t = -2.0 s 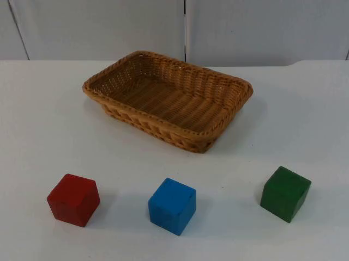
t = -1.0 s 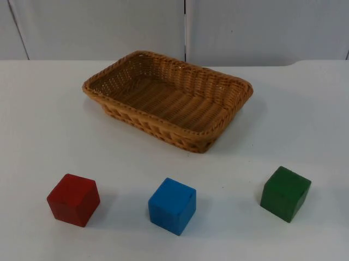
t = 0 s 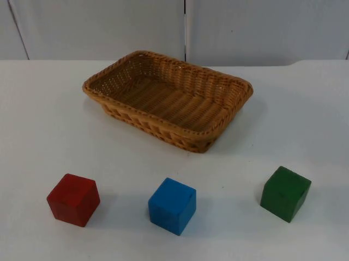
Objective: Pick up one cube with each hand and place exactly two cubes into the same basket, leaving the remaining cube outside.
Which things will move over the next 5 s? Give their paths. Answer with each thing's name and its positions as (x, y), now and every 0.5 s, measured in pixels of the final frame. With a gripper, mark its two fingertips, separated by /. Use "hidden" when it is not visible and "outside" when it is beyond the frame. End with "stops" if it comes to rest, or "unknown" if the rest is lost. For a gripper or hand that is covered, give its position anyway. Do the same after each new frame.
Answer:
red cube: (74, 200) (74, 200) (74, 200) (74, 200) (74, 200) (74, 200) (74, 200) (74, 200) (74, 200) (73, 200) (65, 180)
blue cube: (172, 206) (172, 206) (172, 206) (172, 206) (172, 206) (172, 206) (172, 206) (172, 206) (172, 206) (174, 202) (166, 159)
robot's left gripper: outside outside outside outside/(53, 109) (31, 136)/(81, 148) (34, 149)/(83, 161) (41, 169)/(88, 181) (44, 182)/(90, 194) (45, 201)/(90, 213) (45, 202)/(89, 214) (53, 202)/(78, 208)
robot's right gripper: outside outside outside (235, 117)/(272, 87) (193, 178)/(225, 136) (188, 193)/(216, 150) (172, 202)/(199, 159) (164, 224)/(190, 180) (163, 228)/(189, 185) (168, 221)/(185, 194) (163, 187)/(179, 164)

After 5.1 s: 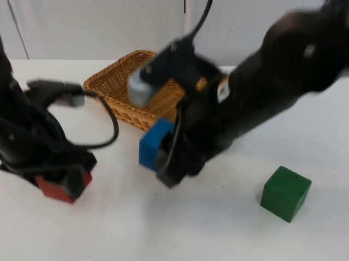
red cube: (63, 176) (50, 114) (43, 103) (46, 95) (55, 83) (92, 56) (115, 58) (124, 70) (132, 83) (138, 94) (139, 94)
blue cube: (164, 148) (169, 84) (174, 79) (179, 74) (186, 68) (206, 55) (199, 70) (194, 83) (192, 93) (190, 101) (190, 104)
robot's left gripper: (52, 187)/(77, 193) (37, 124)/(65, 129) (29, 113)/(58, 120) (30, 112)/(58, 119) (41, 95)/(70, 100) (86, 63)/(111, 65) (108, 61)/(130, 65) (121, 74)/(141, 79) (125, 93)/(144, 98) (126, 97)/(144, 102) (121, 86)/(152, 94)
robot's right gripper: (161, 166)/(178, 144) (169, 101)/(190, 79) (175, 97)/(196, 75) (174, 96)/(196, 75) (202, 74)/(226, 61) (216, 57)/(239, 47) (189, 82)/(208, 72) (187, 94)/(204, 83) (185, 111)/(202, 100) (184, 111)/(201, 101) (178, 89)/(203, 75)

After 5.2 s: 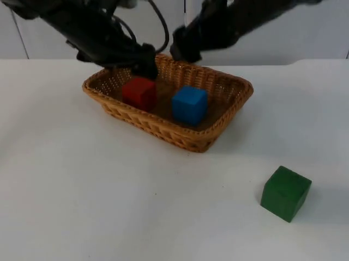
robot's left gripper: (120, 66)/(152, 73) (112, 9)/(148, 18) outside outside outside outside outside outside outside outside outside
robot's right gripper: (179, 49)/(207, 35) outside outside outside outside outside outside outside outside outside outside

